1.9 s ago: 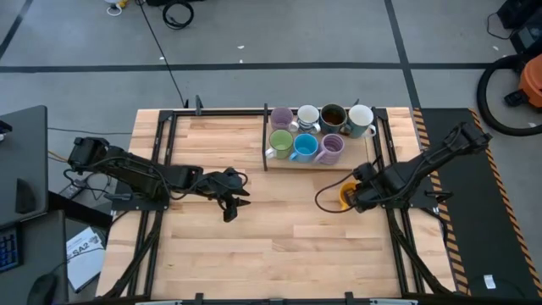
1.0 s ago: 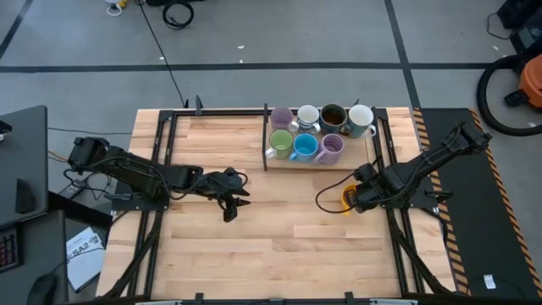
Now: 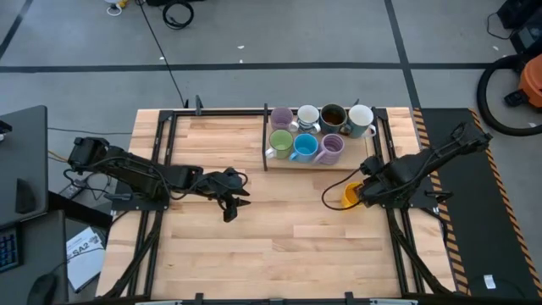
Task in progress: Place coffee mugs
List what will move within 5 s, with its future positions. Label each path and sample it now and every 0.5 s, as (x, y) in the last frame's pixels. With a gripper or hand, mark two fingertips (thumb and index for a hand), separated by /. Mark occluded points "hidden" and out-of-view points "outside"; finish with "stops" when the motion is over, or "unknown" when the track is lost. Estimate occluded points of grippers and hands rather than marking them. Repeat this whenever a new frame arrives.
yellow mug: (353, 195) (355, 196) (354, 195) (353, 195) (353, 194) (352, 189) (351, 175) hidden hidden hidden hidden
robot's right gripper: (371, 184)/(377, 180) (353, 210)/(355, 203) (356, 211)/(357, 204) (358, 210)/(359, 203) (358, 207)/(358, 205) (352, 204)/(352, 203) (352, 184)/(352, 183) (355, 169)/(355, 168) (357, 163)/(357, 162) (357, 161)/(357, 160) (356, 159)/(356, 157)

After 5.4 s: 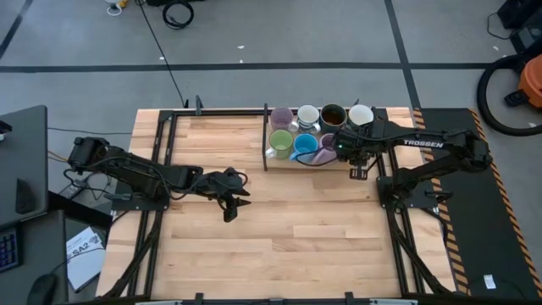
robot's left gripper: (250, 195)/(251, 202) (250, 195)/(251, 202) (250, 195)/(251, 202) (250, 195)/(251, 202) (258, 174)/(258, 182) (220, 161)/(220, 169) (206, 166)/(206, 173) (208, 170)/(208, 178) stops
robot's right gripper: (354, 159)/(354, 156) (354, 160)/(354, 155) (350, 151)/(352, 146) (363, 141)/(365, 135) (359, 145)/(360, 140) (358, 148)/(359, 142) (361, 148)/(362, 143) (362, 149)/(362, 143) (362, 149)/(362, 144) (363, 154)/(363, 148) (357, 158)/(356, 153)

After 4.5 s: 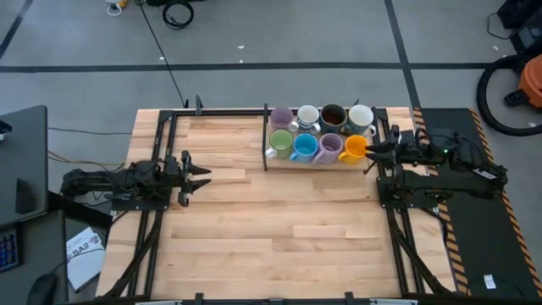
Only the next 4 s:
hand on the left: outside outside outside outside outside outside (47, 294)/(25, 283) (51, 296)/(32, 282) (55, 297)/(39, 280)
hand on the right: outside outside outside outside outside (456, 137)/(451, 133) (404, 91)/(398, 90) (333, 56)/(328, 57) (276, 32)/(271, 35)
robot's right gripper: (363, 154)/(363, 148) (357, 158)/(356, 153) (345, 163)/(345, 158) (337, 170)/(337, 165) stops

